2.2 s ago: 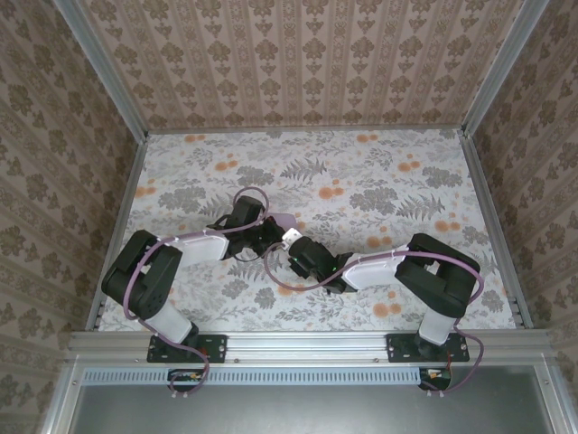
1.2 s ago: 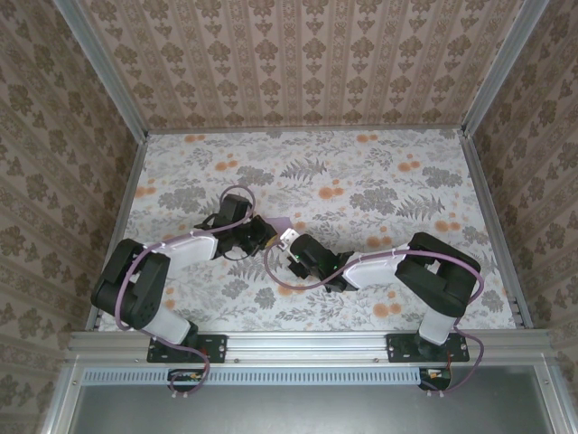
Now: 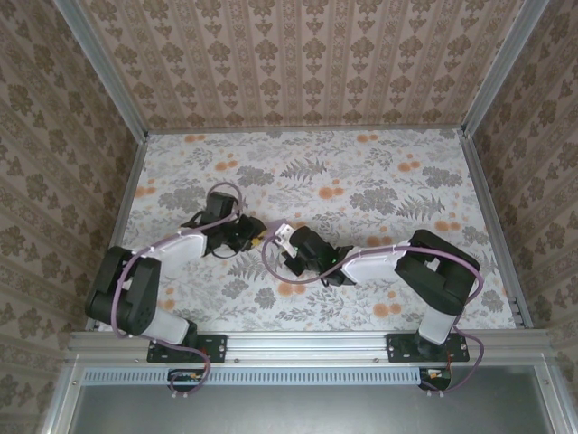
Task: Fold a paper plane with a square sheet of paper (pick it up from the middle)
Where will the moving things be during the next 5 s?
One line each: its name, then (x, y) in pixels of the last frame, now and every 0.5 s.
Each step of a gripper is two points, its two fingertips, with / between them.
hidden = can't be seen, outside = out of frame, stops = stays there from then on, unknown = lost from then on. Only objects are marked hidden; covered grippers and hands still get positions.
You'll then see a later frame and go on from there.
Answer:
purple folded paper: (280, 235) (278, 235) (279, 236) (280, 237) (281, 238) (278, 241) (277, 241) (276, 243) (271, 241) (266, 245) (262, 246)
robot's left gripper: (261, 238)/(265, 232) (241, 236)/(249, 225) (263, 245)/(269, 240) (270, 242)/(273, 240) (259, 242)/(270, 230) (260, 246)/(271, 231) (260, 241)/(268, 227) (269, 243)/(273, 234) (271, 238)/(271, 238) (267, 240)/(268, 238) (239, 243)/(246, 228)
robot's right gripper: (286, 249)/(286, 249) (283, 246)/(284, 246) (282, 241)/(283, 240) (286, 245)/(287, 245) (286, 244)/(287, 244) (282, 248)/(283, 247) (283, 249)/(284, 248) (280, 253)/(284, 248) (281, 261)/(288, 251) (282, 260)/(284, 258) (279, 251)/(279, 250)

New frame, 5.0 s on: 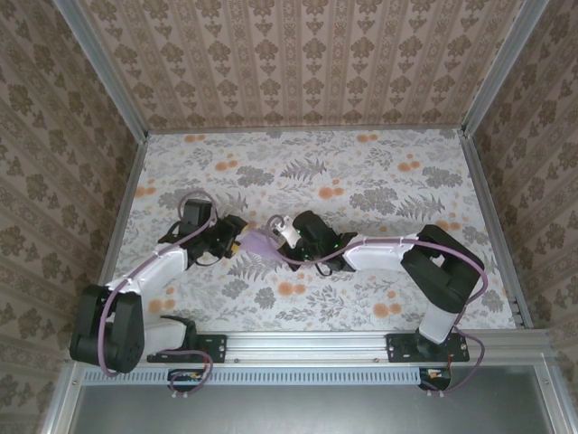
robot's left gripper: (239, 243)/(245, 228) (231, 251)/(242, 231) (246, 247)/(255, 237) (256, 249)/(260, 245) (256, 251)/(260, 247) (258, 248)/(261, 244) (260, 248)/(263, 245) (259, 248)/(262, 245) (252, 248)/(255, 244) (254, 243)/(258, 239) (265, 243)/(269, 240)
robot's right gripper: (278, 250)/(279, 250) (273, 255)/(273, 255) (269, 252)/(269, 252) (269, 253)/(271, 252) (270, 255)/(277, 252) (273, 262)/(285, 249) (272, 262)/(282, 250) (276, 257)/(277, 255) (272, 256)/(272, 255) (291, 237)/(292, 236) (300, 248)/(300, 248)

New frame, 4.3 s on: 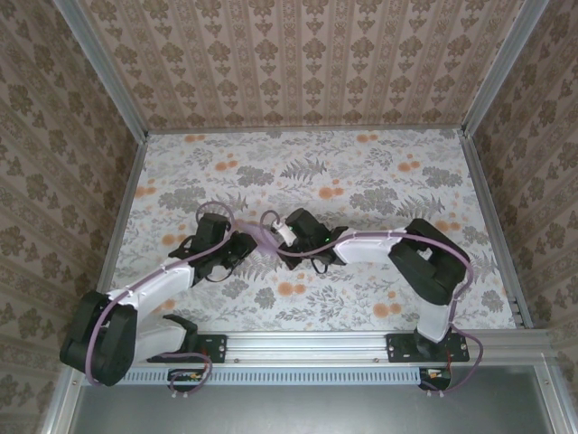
purple folded paper: (265, 240) (269, 240) (273, 241) stops
robot's left gripper: (251, 248)/(255, 244) (263, 242)/(267, 238) (265, 243)/(269, 240) (265, 246)/(268, 242) (268, 243)/(271, 241) (269, 247)/(272, 244) (269, 249)/(271, 247) (270, 251)/(272, 249) (269, 253)/(271, 251) (269, 252)/(271, 251) (269, 246)/(273, 243)
robot's right gripper: (280, 252)/(280, 251) (299, 236)/(300, 235) (290, 257)/(291, 256) (286, 261)/(287, 260) (284, 262)/(284, 262) (282, 260)/(283, 260) (282, 260)/(282, 260) (282, 261)/(282, 261) (281, 262)/(284, 261) (284, 264)/(286, 263) (285, 264)/(287, 264)

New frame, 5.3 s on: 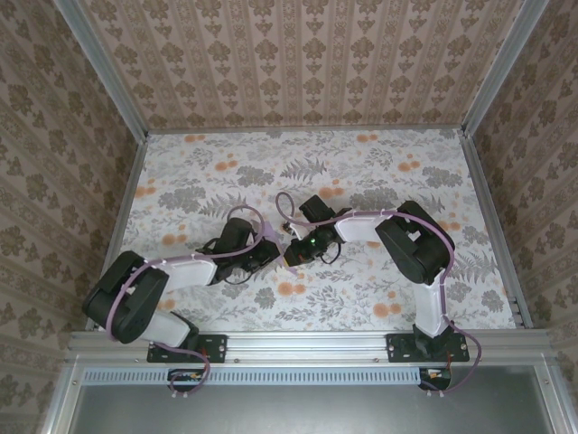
robot's right gripper: (285, 265)/(287, 264) (284, 266)/(285, 266) (286, 265)/(289, 264) (288, 267)/(291, 267) (290, 271)/(291, 271) (290, 273)/(292, 273) (289, 264)/(290, 264) (285, 269)/(285, 269) (286, 271)/(286, 271) (300, 282)/(300, 282) (280, 269)/(280, 269)

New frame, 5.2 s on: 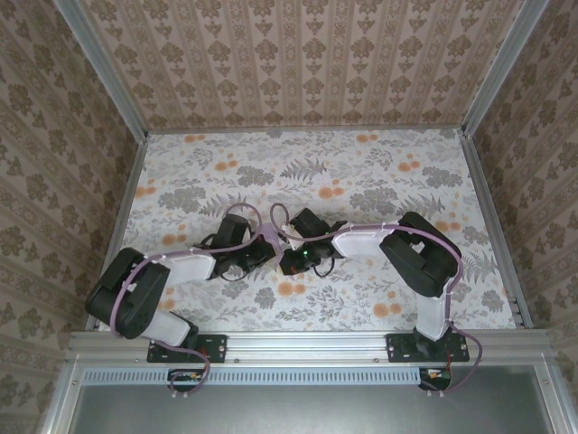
robot's left gripper: (274, 254)/(274, 254) (262, 238)/(262, 238) (262, 241)/(263, 241) (263, 243)/(263, 243) (263, 242)/(263, 242) (263, 241)/(265, 240) (268, 244)/(269, 244) (264, 241)/(265, 241) (250, 232)/(251, 232) (233, 228)/(240, 224) (246, 238)/(267, 231)
robot's right gripper: (282, 272)/(283, 272) (283, 271)/(283, 271) (283, 271)/(283, 271) (283, 271)/(284, 271) (274, 257)/(274, 257) (278, 255)/(279, 255) (279, 253)/(280, 253) (281, 255)/(281, 255) (281, 255)/(281, 255) (284, 256)/(289, 255) (318, 221)/(336, 222)

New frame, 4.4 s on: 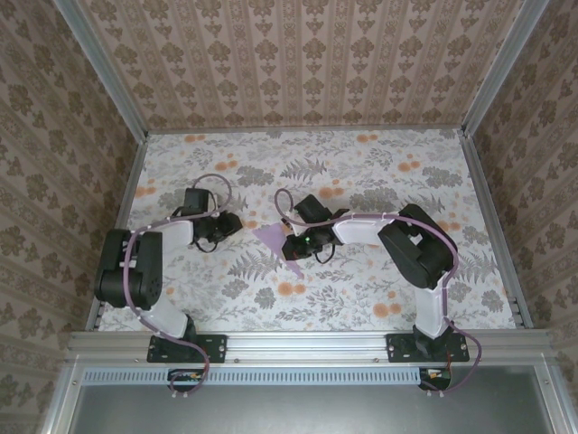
purple folded paper: (277, 243) (279, 245) (281, 247) (284, 250) (284, 251) (288, 245) (301, 227) (301, 239) (295, 247) stops
robot's left gripper: (235, 229)/(240, 226) (243, 234)/(261, 227) (267, 243)/(291, 235) (269, 249)/(283, 243) (265, 256)/(271, 252) (273, 246)/(273, 245) (294, 219)/(294, 219) (287, 245)/(287, 245) stops
robot's right gripper: (285, 257)/(286, 256) (306, 221)/(324, 221) (324, 225)/(346, 227) (325, 225)/(346, 228) (325, 225)/(346, 228) (325, 225)/(346, 228) (341, 214)/(363, 220) (315, 242)/(329, 243) (299, 254)/(306, 253) (297, 259)/(305, 257) (299, 254)/(310, 251)

